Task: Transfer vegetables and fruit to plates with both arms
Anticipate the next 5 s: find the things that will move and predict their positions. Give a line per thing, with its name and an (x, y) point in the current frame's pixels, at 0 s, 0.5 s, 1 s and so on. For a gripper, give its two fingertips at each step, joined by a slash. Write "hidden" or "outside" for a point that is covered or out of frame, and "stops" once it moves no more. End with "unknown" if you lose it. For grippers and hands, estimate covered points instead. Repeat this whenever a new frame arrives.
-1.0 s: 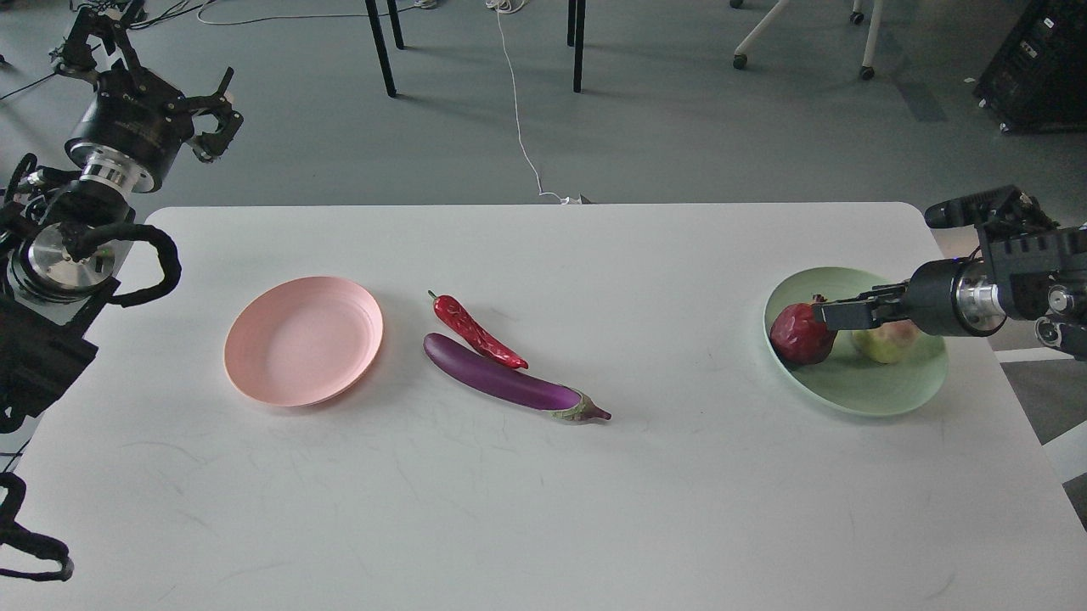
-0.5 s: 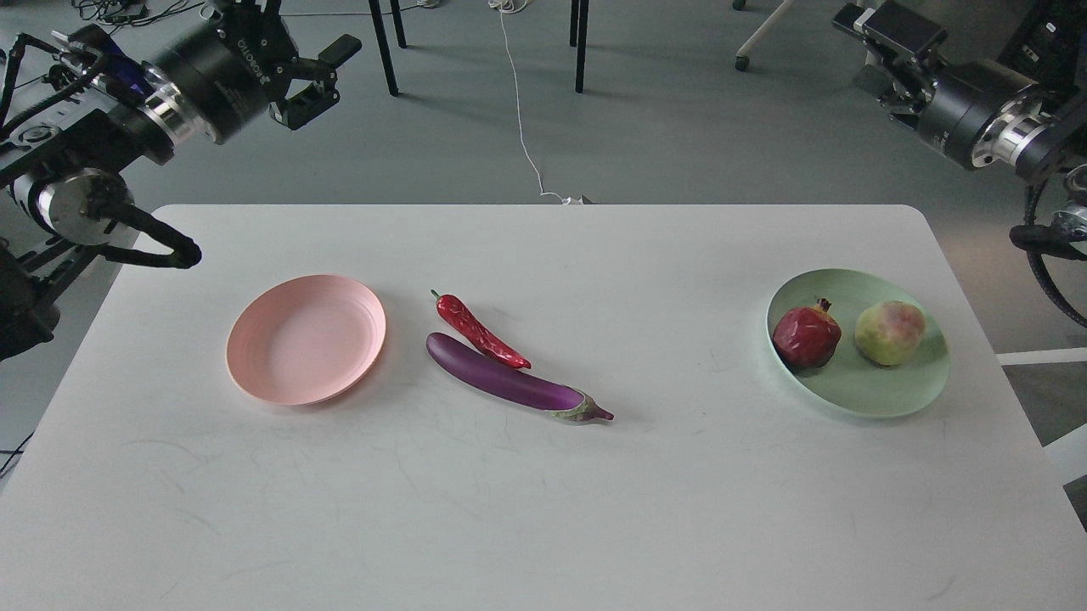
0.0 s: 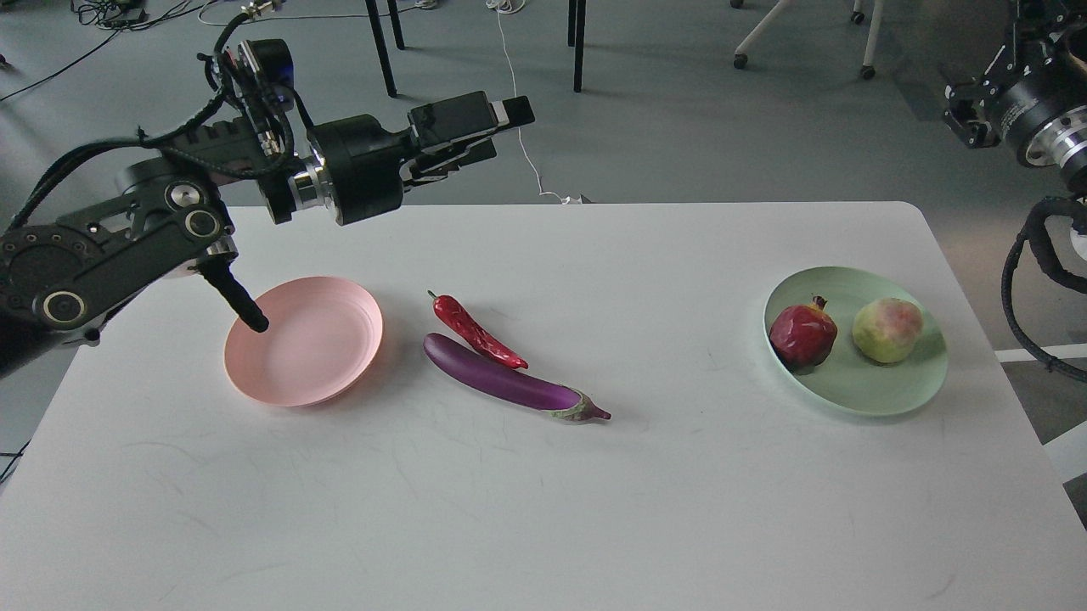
purple eggplant: (513, 382) (513, 382) (513, 382) (513, 382) (518, 389) (495, 322) (342, 314) (308, 335) (307, 350) hidden hidden
robot's left gripper: (542, 141)/(504, 170) (591, 359)/(552, 312) (514, 420)/(494, 362) (521, 416)/(504, 369) (518, 407)/(511, 387) (495, 349)/(486, 328) (349, 322)/(333, 309) (317, 332)/(274, 312) (387, 265)/(345, 237) (500, 377)/(488, 324) (492, 363)/(479, 313)
robot's right gripper: outside/(949, 62) (1015, 85)/(930, 134) (979, 109)/(895, 153) (988, 109)/(903, 153) (991, 108)/(906, 152) (1006, 99)/(919, 144) (1002, 95)/(915, 140) (1007, 93)/(919, 139) (1004, 94)/(916, 139) (1032, 100)/(941, 146) (1026, 102)/(935, 147)

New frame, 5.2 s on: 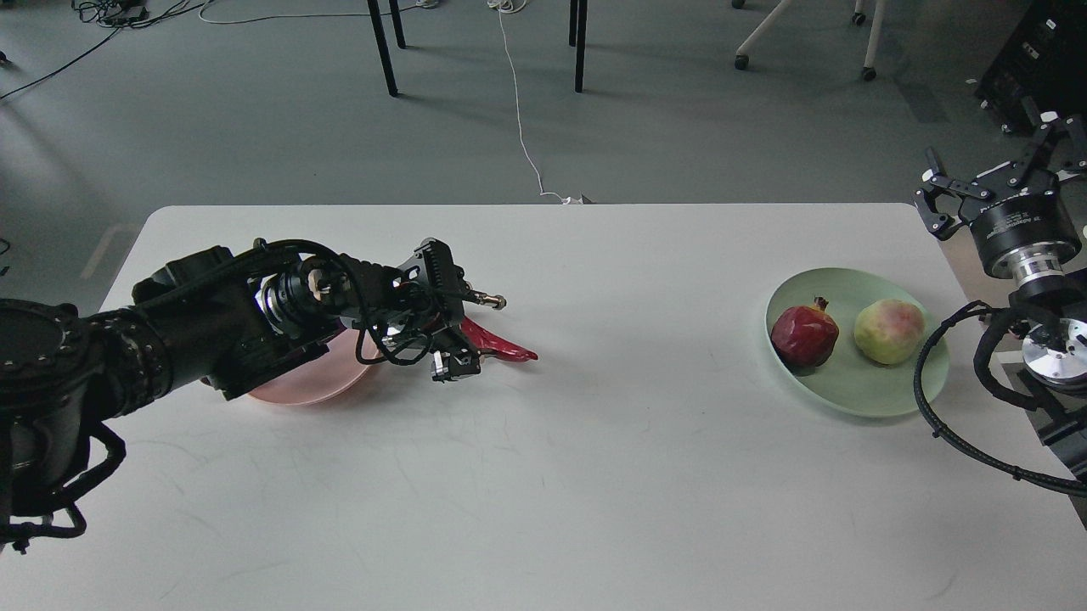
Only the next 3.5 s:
red chili pepper: (481, 334) (485, 330) (476, 321) (372, 331) (322, 355) (313, 372) stops
robot's left gripper: (487, 357)/(477, 309) (482, 357)/(480, 340) (485, 330)/(483, 322) (338, 345)/(334, 335) (318, 383)/(298, 336) (394, 179)/(347, 168) (376, 9)/(372, 73) outside/(326, 46)
robot's right gripper: (1025, 102)/(935, 147) (1033, 100)/(942, 145) (1042, 98)/(950, 144) (1044, 98)/(952, 144) (1046, 91)/(953, 137) (1058, 80)/(962, 126) (1062, 49)/(965, 100) (1032, 32)/(937, 83)

